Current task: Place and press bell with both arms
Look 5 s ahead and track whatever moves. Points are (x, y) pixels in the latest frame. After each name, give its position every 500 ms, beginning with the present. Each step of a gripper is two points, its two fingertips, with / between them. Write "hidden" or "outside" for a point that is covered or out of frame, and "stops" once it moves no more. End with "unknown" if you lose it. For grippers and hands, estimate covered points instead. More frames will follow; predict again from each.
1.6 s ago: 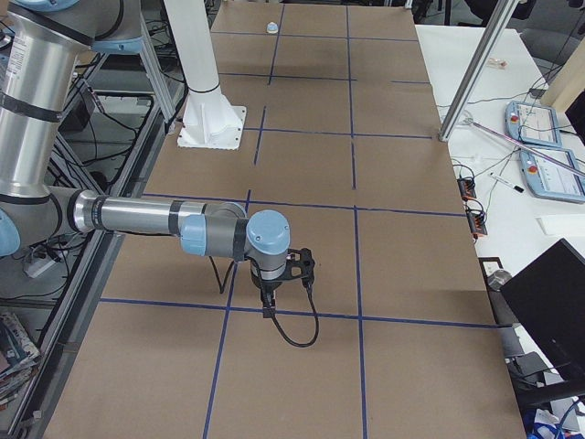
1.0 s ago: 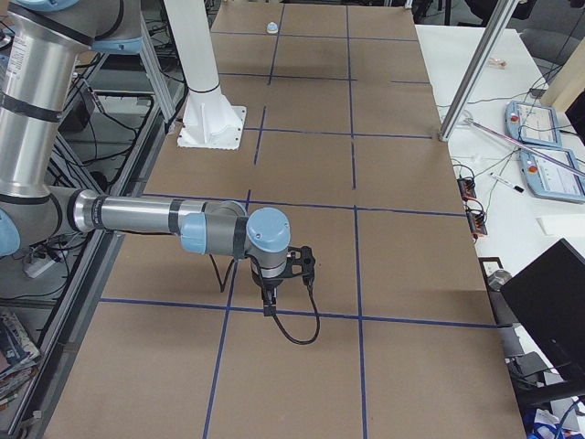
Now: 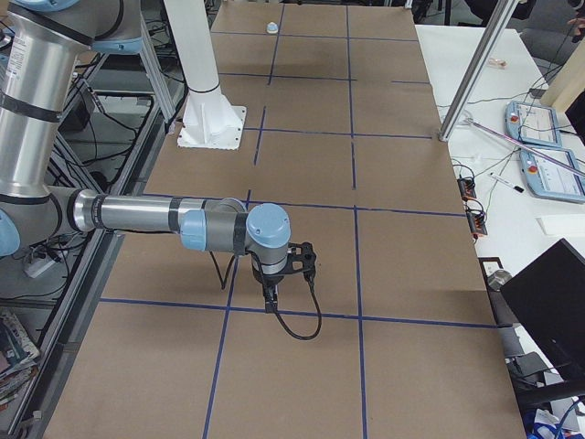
small blue and white bell: (272, 28) (272, 28) (272, 28) (272, 28) (272, 28) (272, 28) (272, 28) (273, 28) (284, 33) (303, 41) (319, 51)
right gripper: outside outside outside (271, 25)/(272, 21) (270, 27)/(272, 24) (270, 30)/(272, 26) (270, 31)/(272, 27) (270, 31)/(273, 28) (282, 36)/(284, 32) (301, 45)/(303, 40) (319, 56)/(319, 51)

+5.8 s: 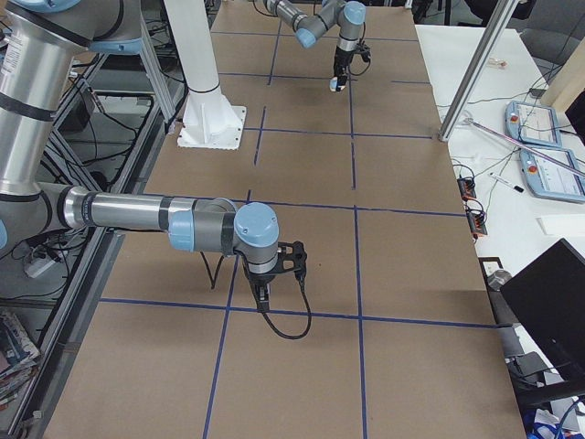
small blue and white bell: (336, 84) (341, 104) (346, 123) (348, 129) stops
left gripper: (262, 313)/(263, 309) (262, 314)/(263, 310) (262, 314)/(263, 311) (267, 311)/(267, 308) (273, 307)/(273, 303) (279, 302)/(280, 298) (305, 268)/(306, 265) (334, 228)/(335, 225) (338, 191)/(339, 189) (343, 154)/(343, 152) (347, 124)/(347, 122)
right gripper: (338, 91)/(335, 85) (343, 110)/(340, 105) (348, 129)/(344, 124) (353, 125)/(349, 119) (357, 109)/(354, 105) (360, 93)/(359, 90) (355, 58)/(355, 54) (349, 22)/(349, 18) outside outside outside

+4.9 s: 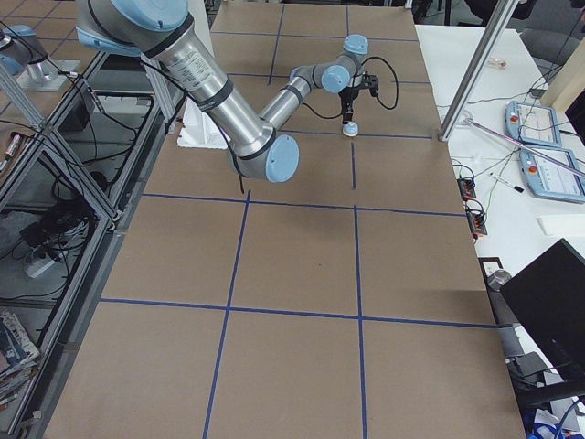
left gripper: (346, 124)/(346, 123) (349, 122)/(349, 120) (350, 120)/(351, 119) (351, 122)/(351, 121) (352, 125)/(352, 123) (356, 125)/(356, 123) (362, 124)/(363, 122) (368, 124)/(369, 122) (375, 161)/(377, 159) (374, 221)/(377, 219) (347, 277)/(349, 274)

